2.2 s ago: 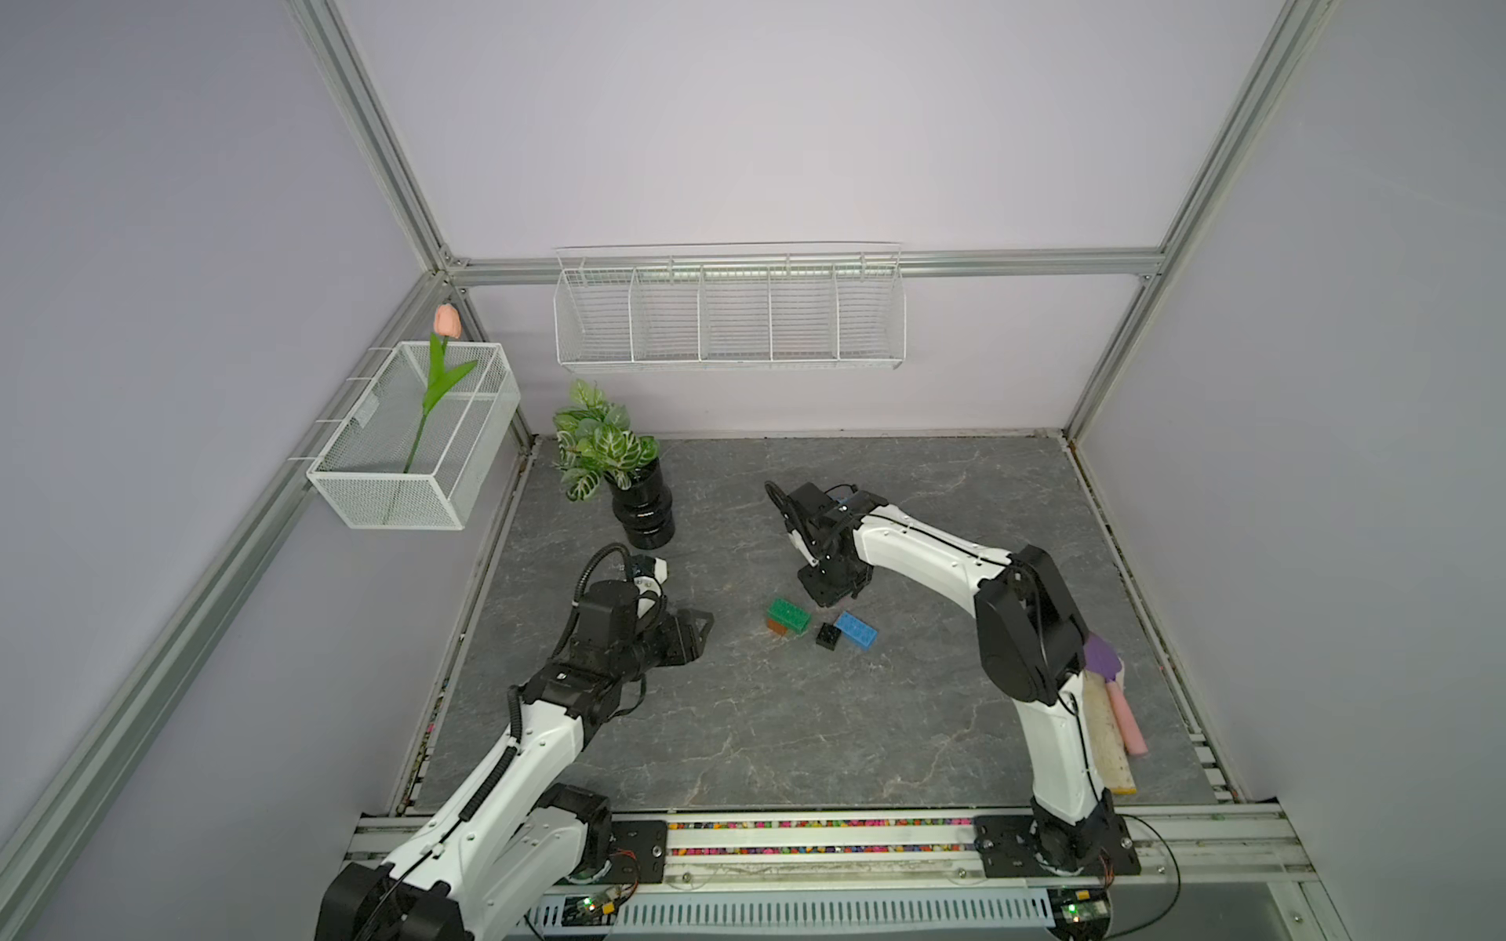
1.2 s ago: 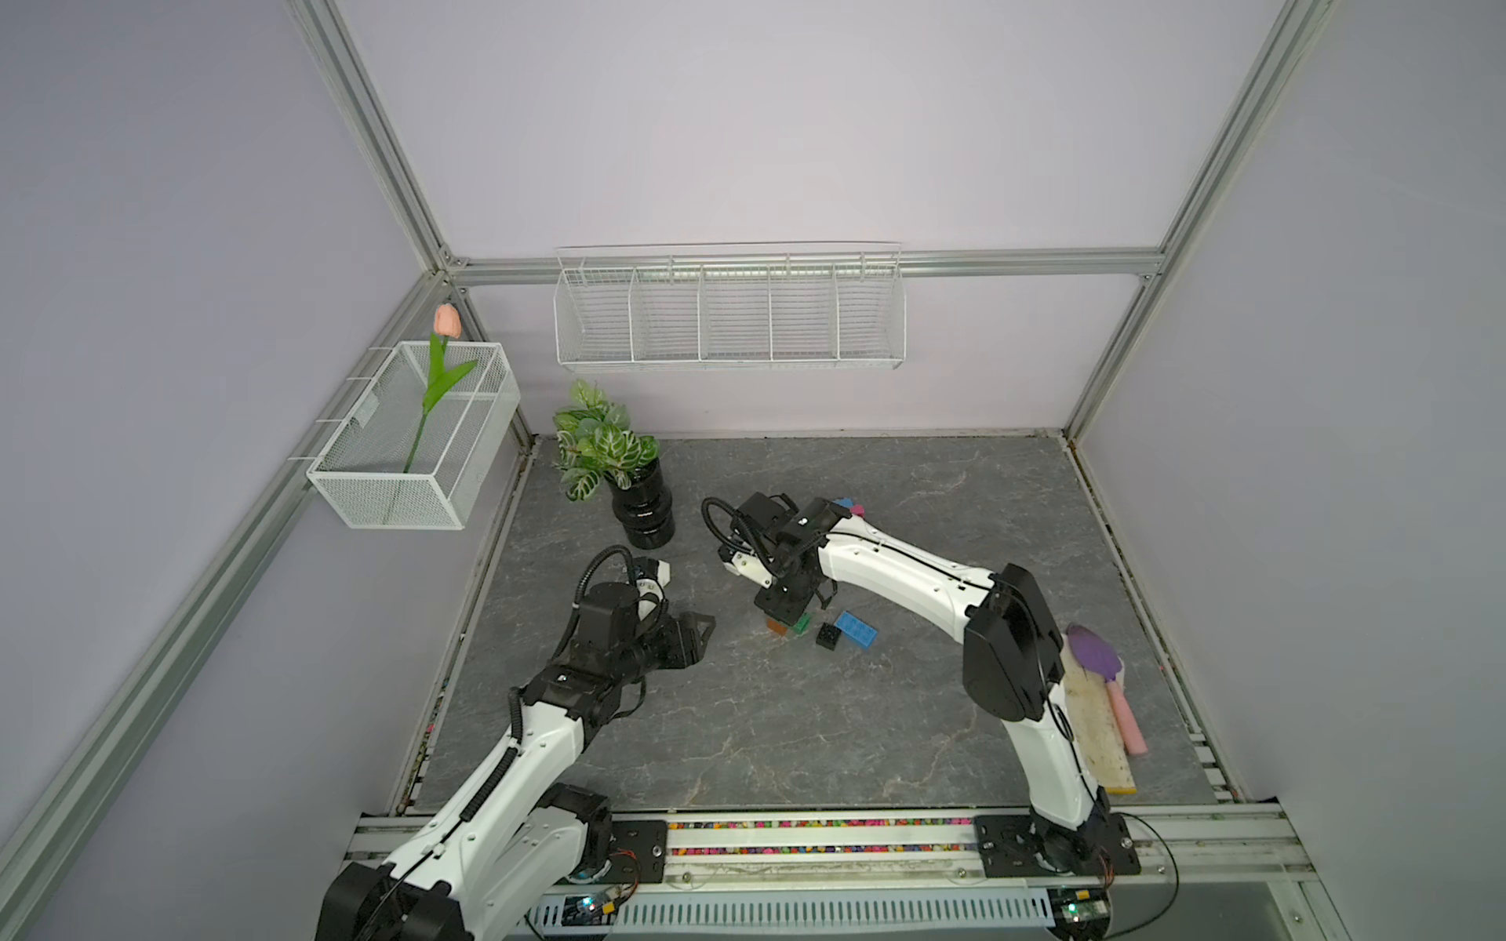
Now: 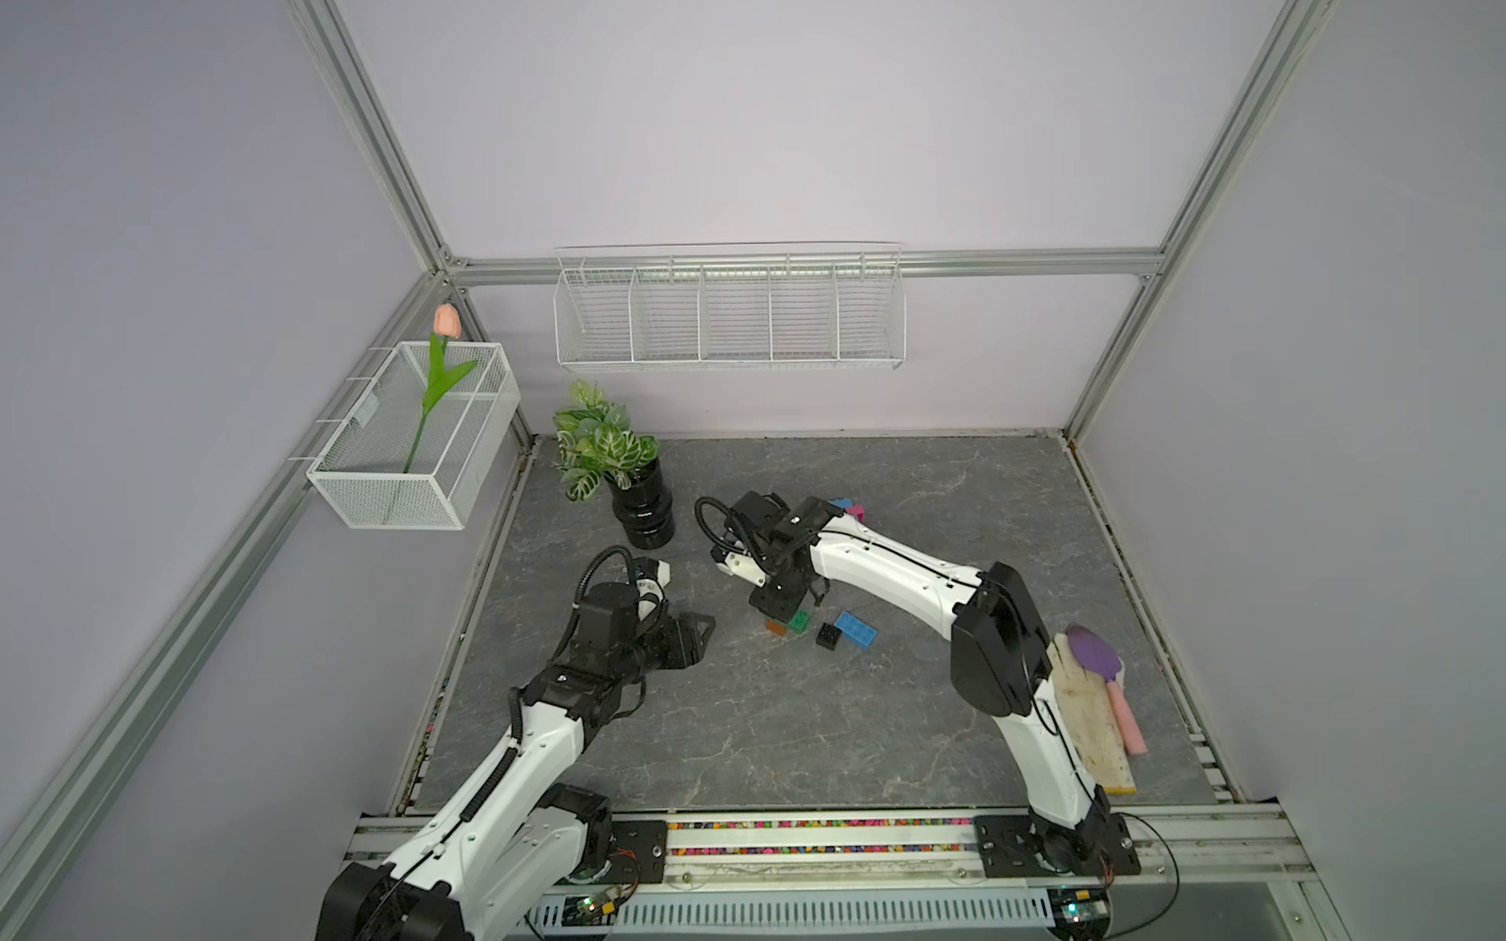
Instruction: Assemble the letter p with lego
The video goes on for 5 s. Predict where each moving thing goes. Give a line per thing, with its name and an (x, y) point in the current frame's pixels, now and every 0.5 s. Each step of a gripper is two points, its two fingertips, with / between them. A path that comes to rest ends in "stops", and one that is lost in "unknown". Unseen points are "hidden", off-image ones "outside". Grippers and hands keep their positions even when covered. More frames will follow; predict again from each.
robot's right gripper: (770, 606)/(779, 590) (770, 607)/(778, 591) (770, 609)/(778, 591) (782, 636)/(799, 603) (798, 645)/(825, 618) (803, 622)/(834, 600) (807, 622)/(840, 602) (814, 647)/(850, 637) (813, 638)/(849, 637) (813, 625)/(846, 625) (823, 626)/(846, 623)

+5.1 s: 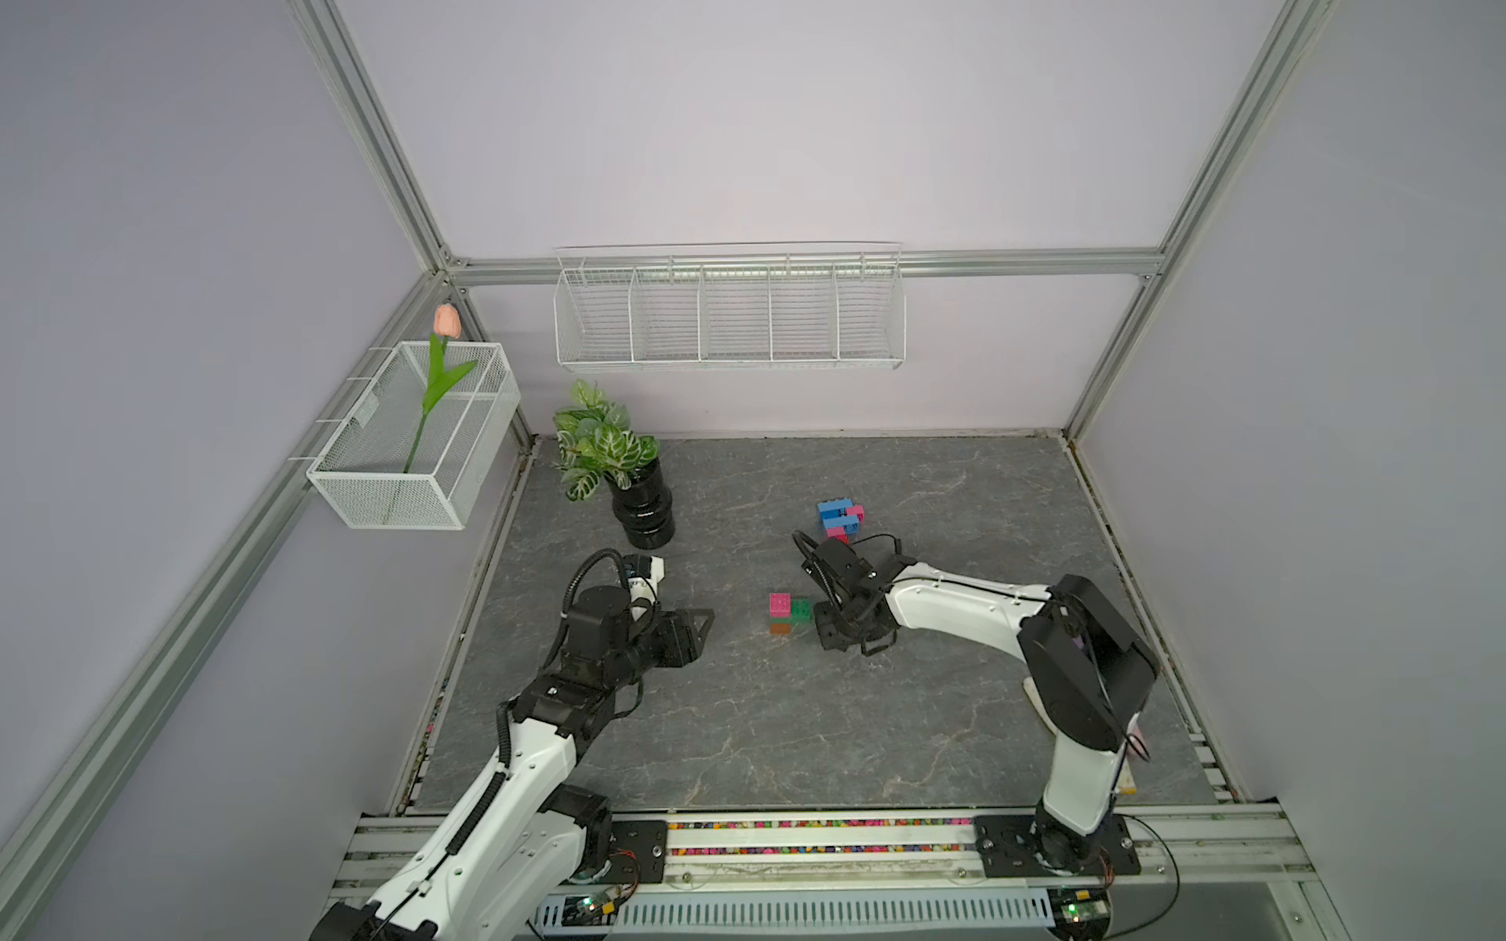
robot's left gripper: (681, 615)/(711, 614) (680, 618)/(710, 616) (680, 618)/(710, 616) (680, 619)/(710, 616) (680, 619)/(710, 616) (680, 619)/(710, 617) (716, 615)/(717, 615) (776, 594)/(777, 594) stops
robot's right gripper: (823, 628)/(848, 624) (816, 622)/(841, 607) (825, 642)/(843, 624) (830, 643)/(847, 625) (831, 643)/(847, 627) (834, 642)/(845, 630) (844, 612)/(860, 603) (815, 605)/(832, 600) (809, 596)/(826, 593) (803, 598)/(821, 594) (805, 627)/(823, 622)

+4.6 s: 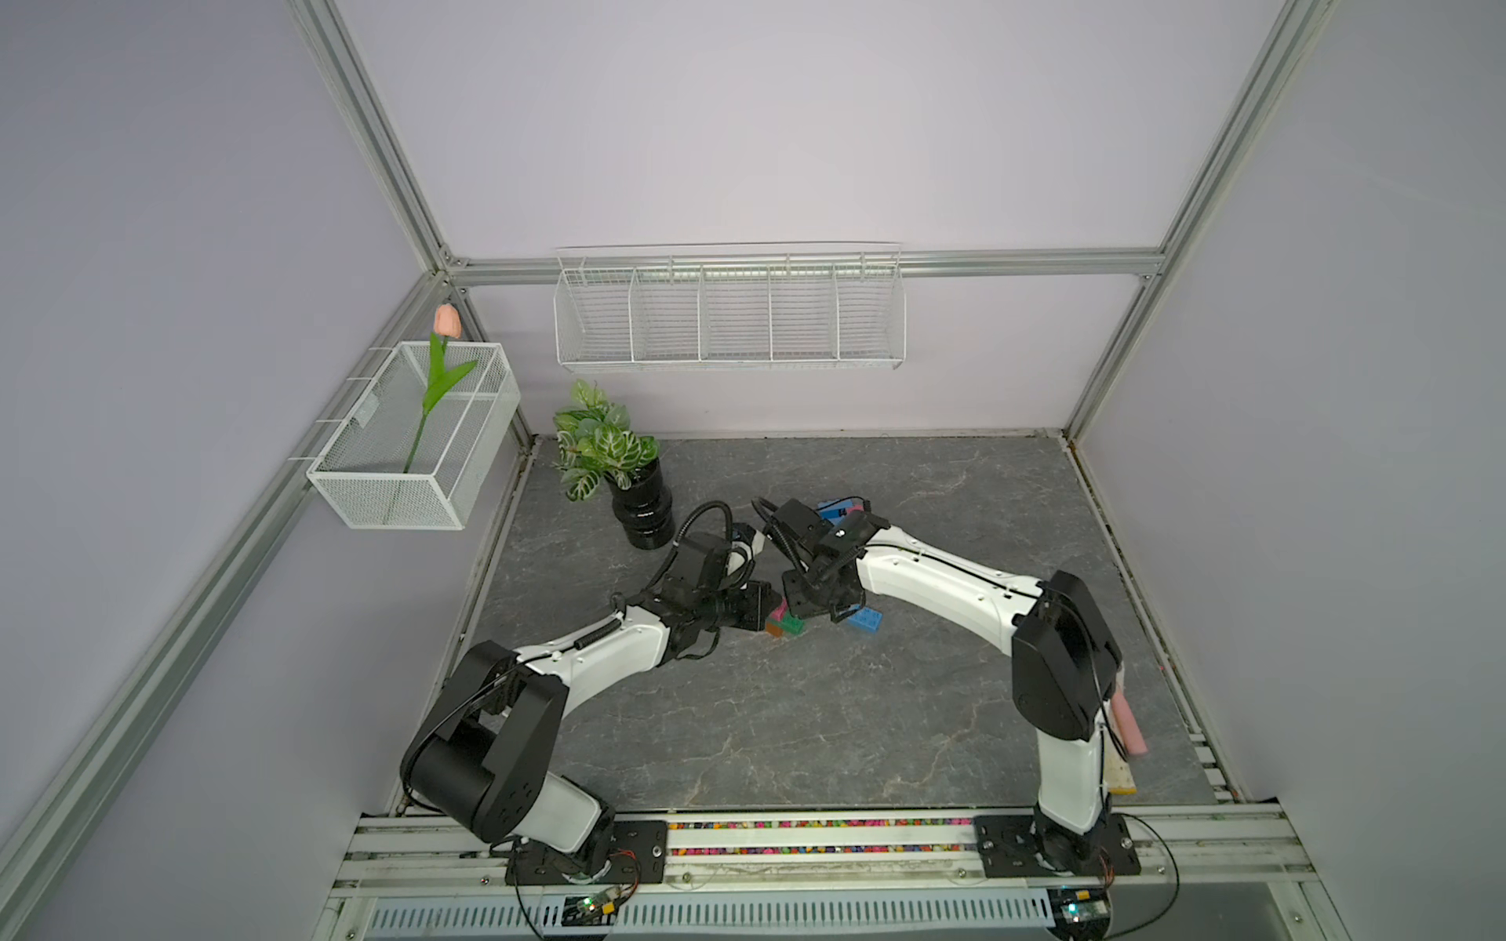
robot's right gripper: (801, 599)/(819, 596) (809, 632)/(826, 627) (793, 639)/(811, 634) (785, 649)/(803, 645) (795, 631)/(813, 628) (797, 616)/(815, 613) (801, 607)/(818, 601) (818, 573)/(832, 563) (809, 579)/(821, 569) stops

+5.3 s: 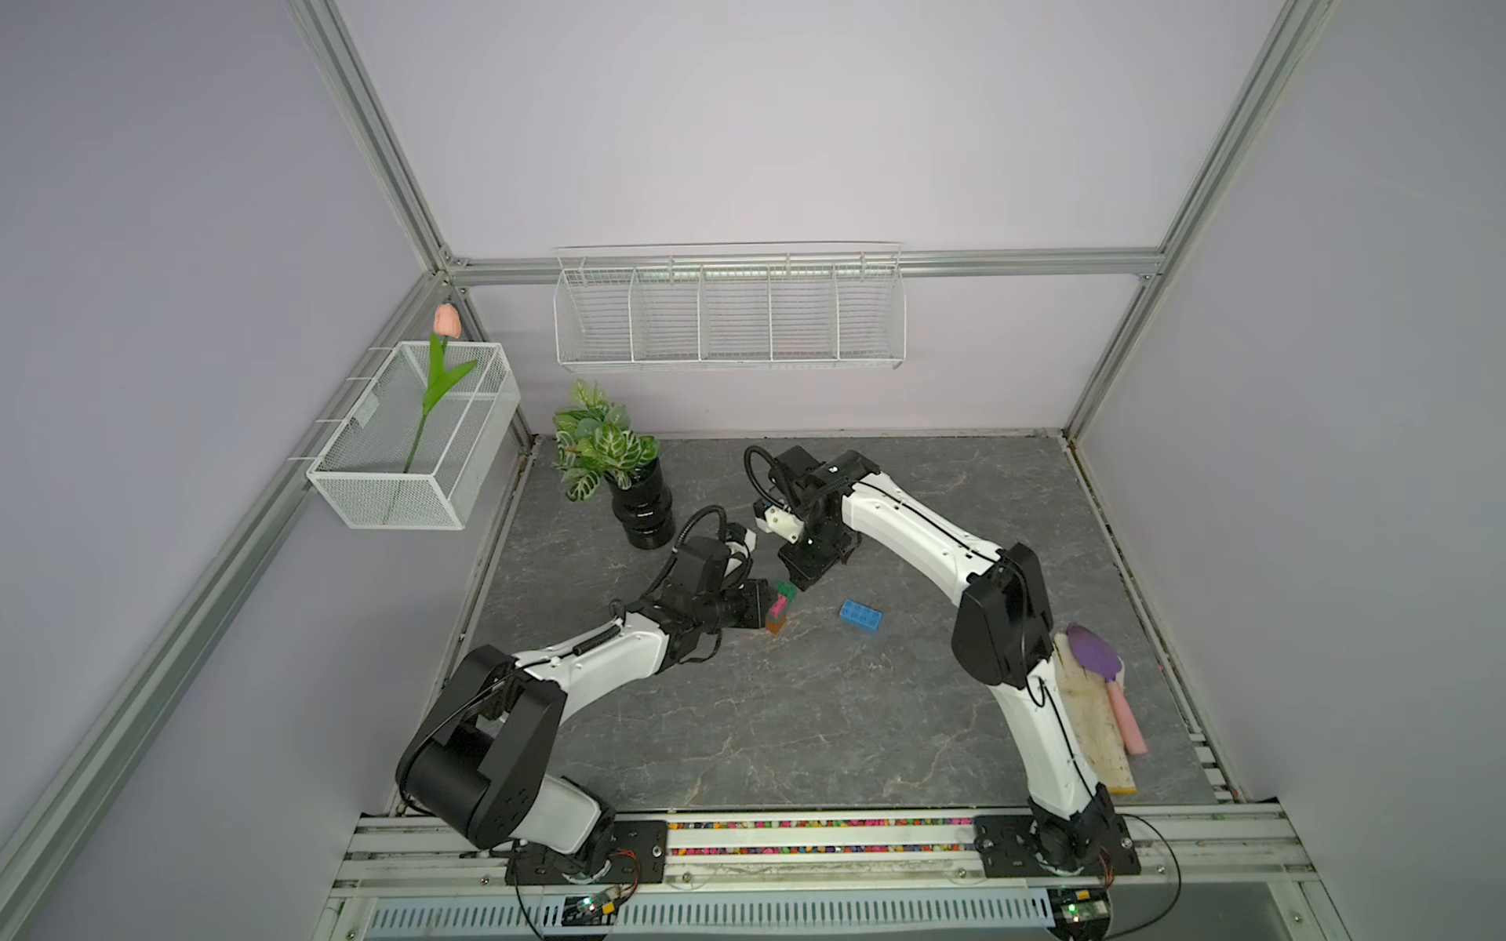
robot's left gripper: (775, 597)/(776, 597) (775, 597)/(776, 597) (776, 597)/(777, 597) (776, 597)/(777, 597) (777, 596)/(778, 596) (777, 596)/(778, 596) (777, 596)/(778, 596) (777, 596)/(778, 596) (779, 592)/(780, 592) (758, 550)/(792, 560) (754, 619)/(794, 641)
robot's right gripper: (798, 577)/(809, 566) (791, 574)/(802, 561) (781, 580)/(791, 567) (784, 580)/(793, 567) (784, 579)/(793, 566) (784, 580)/(793, 566) (784, 581)/(793, 568) (781, 585)/(797, 566) (792, 570)/(812, 550) (827, 576)/(850, 556) (890, 597)/(925, 580)

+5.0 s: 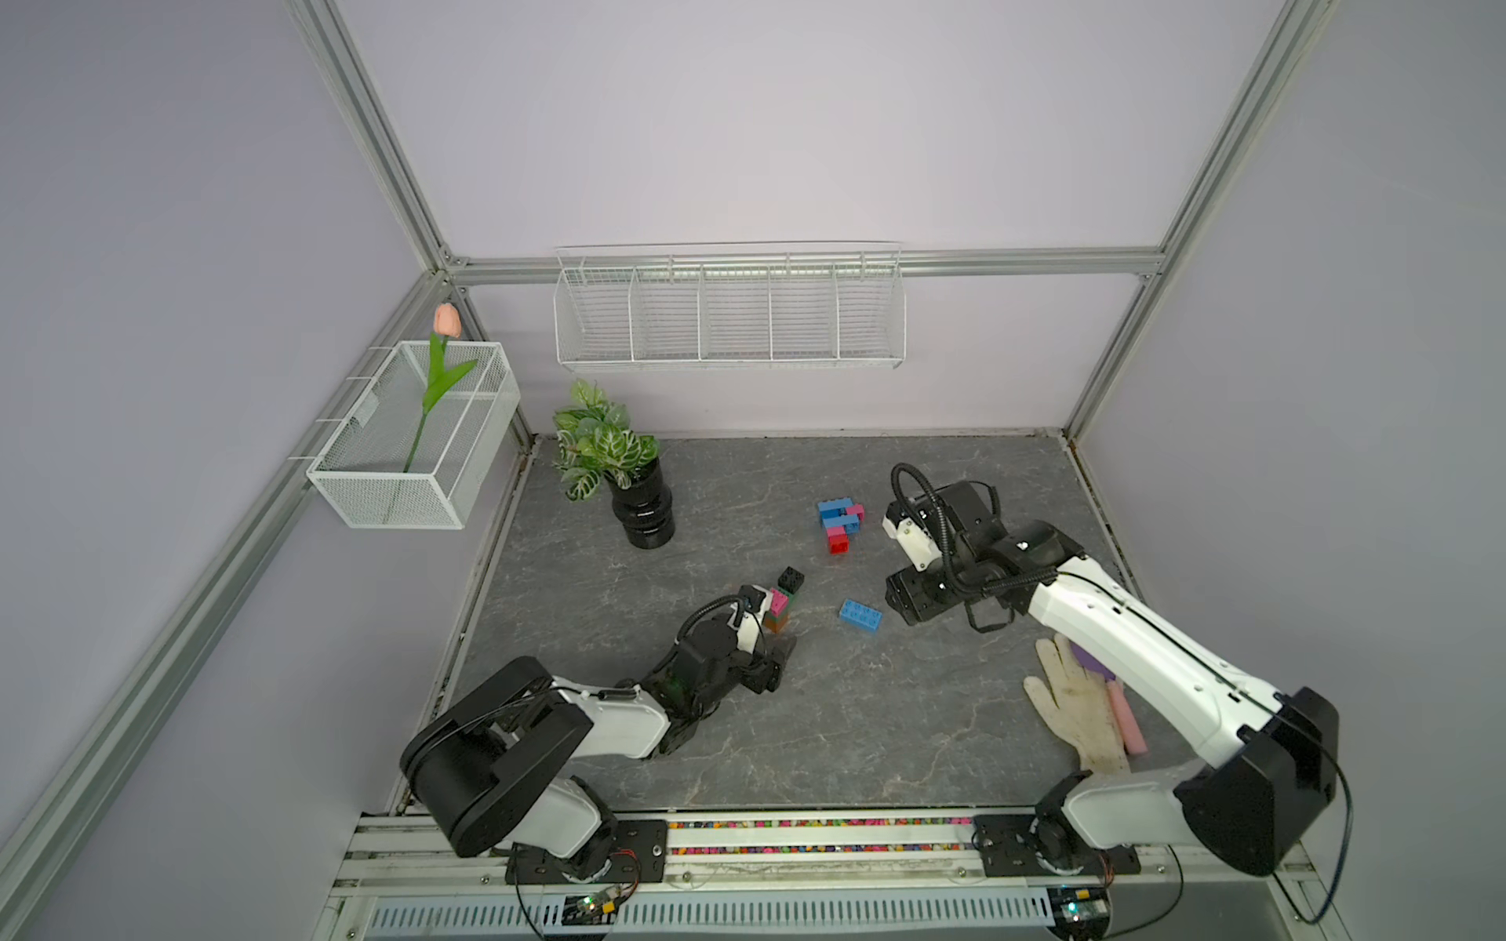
green lego brick: (784, 598) (784, 598) (783, 596) (779, 595) (774, 594) (772, 593) (774, 595) (833, 599) (868, 602) stops
orange lego brick: (774, 623) (774, 623) (773, 622) (772, 621) hidden hidden hidden (835, 621) (852, 619) hidden hidden
pink lego brick: (779, 605) (779, 602) (778, 602) (774, 602) (769, 601) (764, 600) (766, 602) (822, 598) (856, 598) stops
black lego brick: (791, 581) (791, 581) (790, 580) (785, 578) (779, 576) (775, 576) (780, 578) (843, 586) hidden hidden hidden
long blue lego brick: (861, 616) (861, 616) (861, 616) (861, 616) (861, 616) (861, 616) (861, 616) (888, 582) stops
robot's left gripper: (754, 619)/(794, 641) (757, 610)/(796, 627) (759, 601)/(794, 614) (771, 604)/(784, 608) (759, 599)/(774, 605) (761, 604)/(777, 611) (761, 607)/(776, 615) (826, 601)/(837, 614) (860, 608)/(866, 623) (870, 601)/(875, 617) (872, 599)/(876, 615)
robot's right gripper: (890, 597)/(925, 580) (895, 619)/(930, 603) (894, 622)/(928, 607) (892, 626)/(924, 611) (863, 622)/(893, 602) (846, 619)/(869, 599) (851, 615)/(861, 605) (882, 586)/(895, 575) (905, 598)/(912, 581) (895, 601)/(896, 583) (882, 583)/(880, 566)

